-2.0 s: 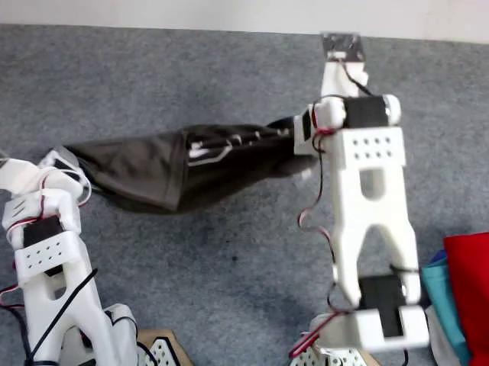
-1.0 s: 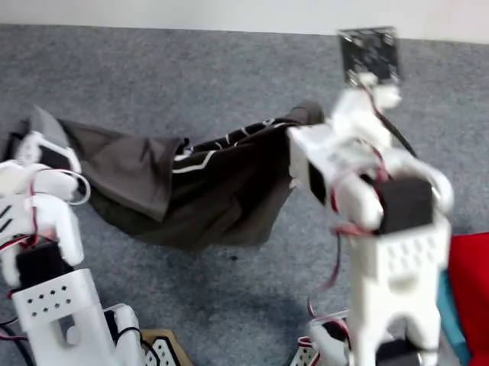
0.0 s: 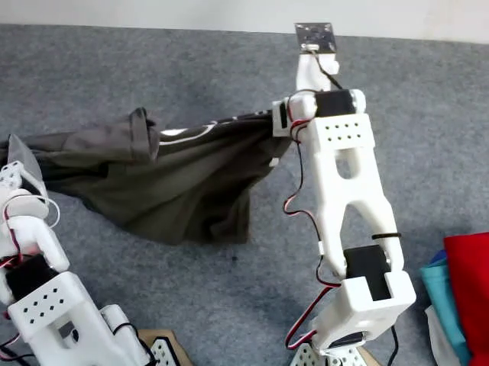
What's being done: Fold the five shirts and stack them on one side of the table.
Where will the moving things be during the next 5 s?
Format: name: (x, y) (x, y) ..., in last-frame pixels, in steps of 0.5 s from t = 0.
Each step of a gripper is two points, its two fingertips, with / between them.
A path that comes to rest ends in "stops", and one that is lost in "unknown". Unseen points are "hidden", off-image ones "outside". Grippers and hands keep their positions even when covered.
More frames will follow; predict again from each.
dark olive T-shirt: (159, 174) (172, 186) (181, 196) (181, 201) (182, 201) (182, 201) (184, 200) (182, 197) (178, 194) stops
left gripper: (13, 136)/(5, 149) (42, 174)/(42, 181) (61, 214)/(63, 215) (62, 226)/(53, 239) (52, 208)/(39, 243) (106, 234)/(70, 248) (118, 240)/(101, 244) (84, 213)/(72, 227) (43, 180)/(29, 207) (64, 172)/(39, 203) (133, 198)/(97, 216)
right gripper: (305, 132)/(298, 133) (300, 136)/(293, 138) (297, 139)/(290, 140) (297, 139)/(290, 140) (297, 139)/(290, 140) (297, 141)/(290, 142) (297, 148)/(290, 150) (296, 153)/(290, 155) (295, 156)/(289, 158) stops

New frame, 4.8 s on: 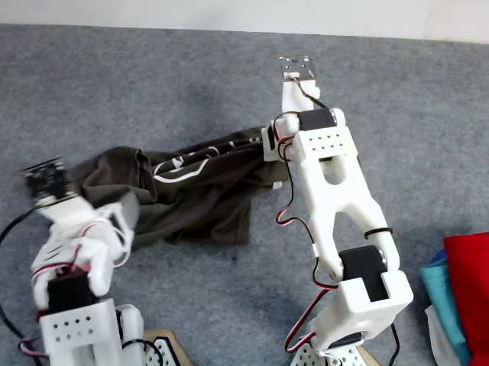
left gripper: (134, 192)/(93, 213) (132, 207)/(104, 221) (130, 222)/(114, 228) (125, 217)/(117, 219) (97, 188)/(87, 198) (89, 184)/(66, 205) (127, 197)/(91, 218) (139, 203)/(100, 221) (138, 219)/(115, 228) (126, 226)/(118, 228) (113, 214)/(105, 216)

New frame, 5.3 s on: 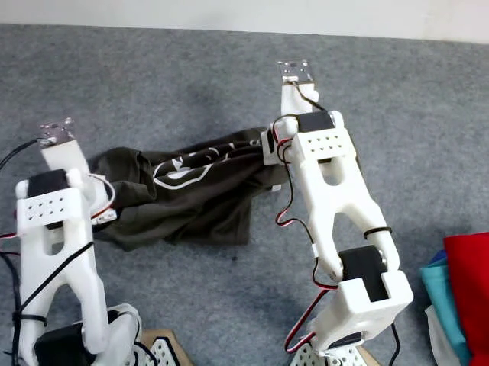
dark olive T-shirt: (176, 191) (176, 191) (176, 192) (175, 193) (174, 191) (173, 188) (164, 189) (155, 189) (150, 189) (153, 189) (160, 183)
left gripper: (105, 211)/(96, 215) (129, 212)/(102, 222) (140, 221)/(109, 231) (132, 241)/(121, 244) (118, 223)/(111, 225) (102, 195)/(96, 198) (80, 193)/(75, 196) (58, 190)/(53, 194) (44, 188)/(40, 193) (51, 190)/(46, 195) (58, 187)/(53, 191)
right gripper: (295, 163)/(288, 165) (295, 163)/(288, 165) (295, 163)/(288, 165) (295, 163)/(288, 165) (289, 166)/(282, 168) (282, 169)/(275, 172) (269, 171)/(262, 174) (255, 173)/(249, 176) (244, 170)/(238, 174) (248, 173)/(241, 176) (262, 157)/(255, 161)

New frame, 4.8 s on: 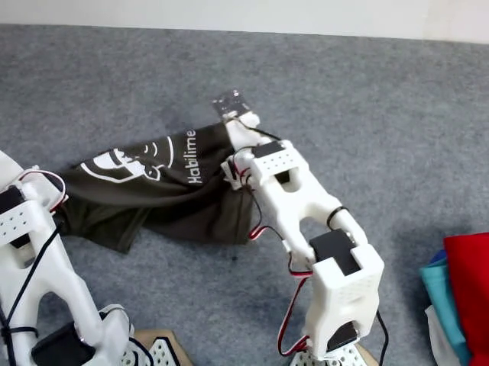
dark olive T-shirt: (154, 188) (170, 174) (181, 163) (181, 183) (197, 196) (182, 201) (177, 182) (183, 158) (184, 149) (183, 152) (183, 156)
left gripper: (56, 191)/(50, 196) (59, 173)/(53, 178) (49, 138)/(44, 143) (31, 146)/(27, 151) (17, 138)/(12, 142) (42, 136)/(37, 141) (55, 114)/(49, 120) (69, 81)/(62, 89) (79, 64)/(67, 79) (94, 79)/(73, 96) (117, 124)/(86, 132)
right gripper: (250, 175)/(243, 178) (282, 137)/(275, 140) (319, 126)/(311, 129) (352, 145)/(340, 147) (379, 153)/(360, 151) (335, 135)/(325, 138) (305, 104)/(297, 106) (295, 68)/(286, 70) (288, 51)/(280, 52) (288, 61)/(280, 63) (297, 95)/(287, 96)

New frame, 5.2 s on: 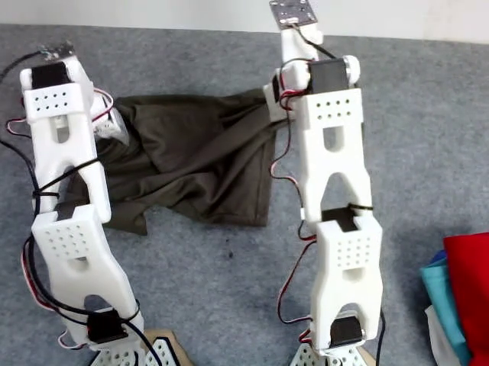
dark olive T-shirt: (183, 157) (183, 157) (183, 157) (183, 157) (183, 157) (184, 157) (184, 157) (189, 166) (193, 175) (193, 185) (193, 185)
left gripper: (127, 143)/(92, 146) (113, 172)/(82, 176) (100, 201)/(71, 205) (91, 211)/(70, 217) (89, 209)/(78, 215) (90, 208)/(82, 212) (91, 207)/(84, 210) (67, 207)/(61, 211) (49, 210)/(43, 214) (60, 211)/(33, 213) (82, 190)/(47, 191)
right gripper: (300, 108)/(290, 110) (298, 151)/(279, 158) (296, 194)/(269, 206) (285, 215)/(259, 227) (271, 223)/(257, 229) (266, 226)/(259, 230) (265, 223)/(259, 227) (287, 233)/(281, 236) (310, 245)/(303, 247) (332, 238)/(304, 245) (319, 209)/(286, 218)

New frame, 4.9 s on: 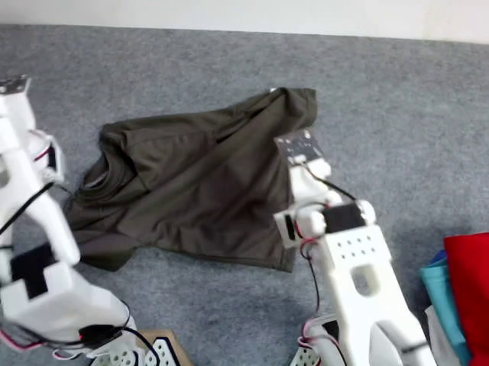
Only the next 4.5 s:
left gripper: (72, 193)/(37, 194) (123, 178)/(90, 176) (144, 186)/(114, 179) (142, 181)/(125, 178) (145, 173)/(137, 172) (160, 174)/(137, 170) (159, 183)/(138, 177) (164, 185)/(147, 180) (170, 186)/(157, 184) (167, 190)/(160, 188)
right gripper: (323, 211)/(290, 220) (304, 200)/(274, 211) (300, 198)/(270, 210) (300, 199)/(270, 210) (300, 199)/(270, 210) (300, 199)/(270, 210) (300, 199)/(270, 210) (296, 202)/(267, 214) (293, 205)/(264, 217) (293, 205)/(264, 217)

